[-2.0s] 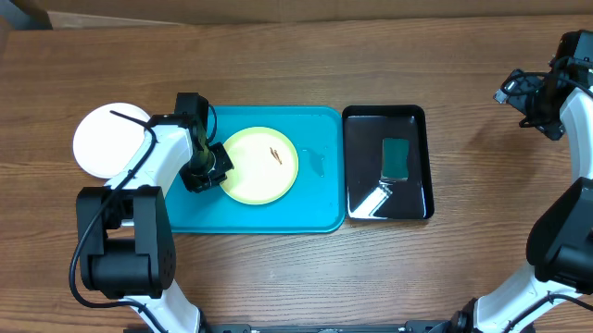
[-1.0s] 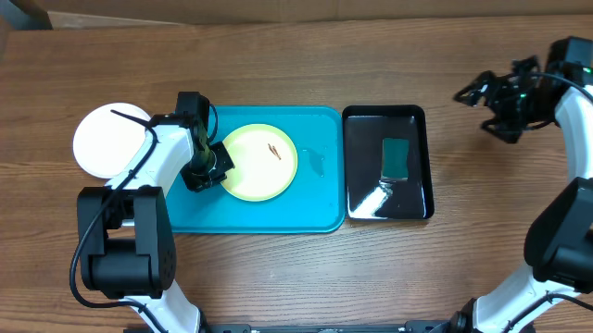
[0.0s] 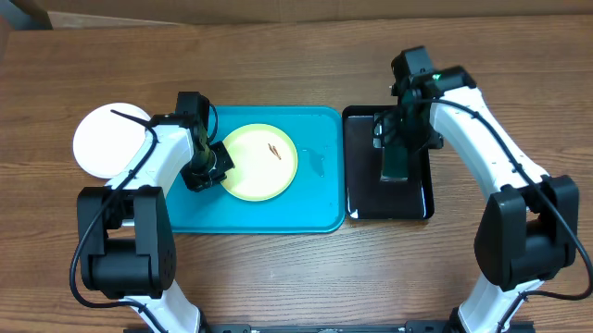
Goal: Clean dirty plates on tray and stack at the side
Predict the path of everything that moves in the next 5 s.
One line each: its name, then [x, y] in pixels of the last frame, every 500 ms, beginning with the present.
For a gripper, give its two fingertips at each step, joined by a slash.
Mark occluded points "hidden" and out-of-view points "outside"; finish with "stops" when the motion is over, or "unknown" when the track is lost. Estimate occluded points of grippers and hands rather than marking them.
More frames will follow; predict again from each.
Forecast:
robot's right gripper: [380, 143]/[418, 144] [376, 158]/[406, 157] [378, 162]/[410, 161] [385, 161]/[402, 161] [384, 161]/[403, 161] [384, 161]/[402, 161] [384, 161]/[401, 161] [391, 161]/[394, 161] [399, 152]/[399, 152] stops

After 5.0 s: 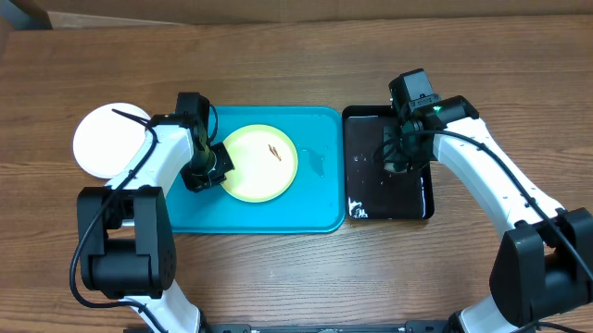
yellow plate: [258, 163] [263, 165] [267, 168] [271, 170] stops
green sponge: [396, 154] [393, 153] [389, 153] [386, 153] hidden hidden hidden hidden hidden hidden [278, 145]
robot's right gripper: [399, 153]/[399, 153] [396, 157]/[396, 157] [391, 158]/[391, 158] [388, 153]/[388, 153] [347, 134]/[347, 134] [302, 154]/[302, 154] [298, 154]/[298, 154] [299, 157]/[299, 157] [293, 161]/[294, 161] [276, 176]/[276, 176] [284, 145]/[284, 145]

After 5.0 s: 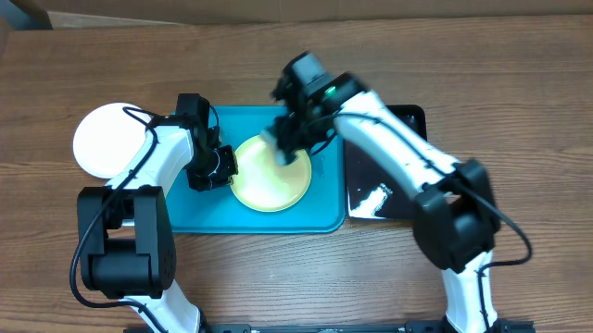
yellow plate: [271, 172] [271, 172] [271, 172] [271, 172] [273, 173] [273, 170] [270, 151] [292, 123] [335, 124] [361, 132] [375, 133]
green sponge: [278, 145] [366, 132] [394, 150] [392, 152] [392, 152] [392, 152] [392, 152] [392, 152] [392, 152] hidden hidden
robot's left gripper: [231, 182]/[231, 182] [229, 182]/[233, 181] [228, 183]/[234, 181] [227, 185]/[235, 182] [228, 183]/[234, 181] [237, 186]/[237, 186] [229, 155]/[229, 155] [243, 123]/[244, 123] [299, 121]/[300, 121] [330, 131]/[331, 131] [349, 132]/[349, 132]
robot's right gripper: [284, 145]/[284, 145] [381, 126]/[381, 126] [382, 149]/[407, 149] [394, 105]/[429, 109] [467, 100]/[509, 118] [475, 101]/[516, 120] stops

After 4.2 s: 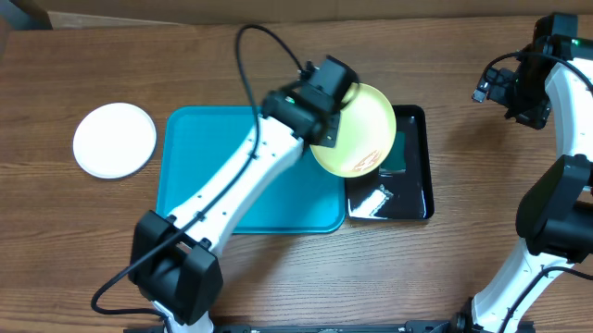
yellow plate: [353, 130] [367, 132] [381, 134] [373, 130] [334, 117] [274, 107] [144, 117] [95, 152] [99, 135] [104, 134] [110, 137]
robot's left gripper: [312, 125]/[312, 125] [340, 132]/[340, 132] [357, 132]/[357, 132] [358, 131]/[358, 131] [342, 139]/[343, 139] [228, 119]/[229, 119] [112, 159]/[112, 159] [81, 190]/[81, 190] [79, 168]/[79, 167] [81, 165]/[82, 164] [92, 171]/[106, 147]

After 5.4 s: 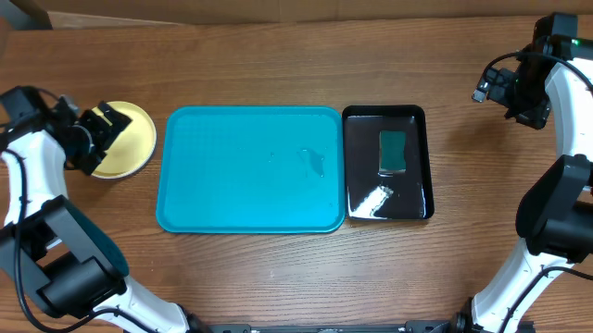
robot's right gripper: [475, 101]/[516, 120] [475, 101]/[516, 120] [474, 100]/[515, 119] [452, 56]/[507, 66] [509, 119]/[585, 114] [506, 162]/[580, 150] [473, 188]/[537, 172] [445, 182]/[500, 171] [428, 189]/[476, 184] stops

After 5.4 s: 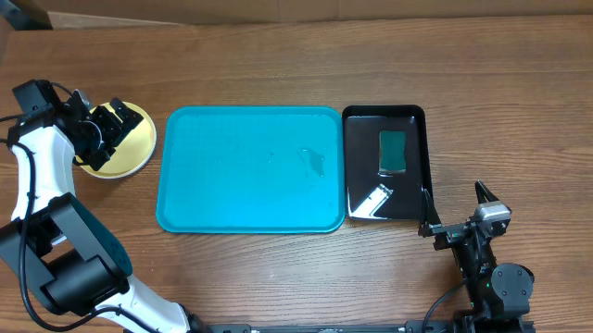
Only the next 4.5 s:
robot's left gripper: [116, 148]/[141, 117] [122, 145]/[148, 116] [188, 105]/[225, 88] [180, 97]/[231, 96] [175, 187]/[225, 185] [162, 183]/[217, 193] [153, 178]/[211, 192] [177, 183]/[225, 190] [183, 193]/[230, 198] [182, 193]/[230, 198]

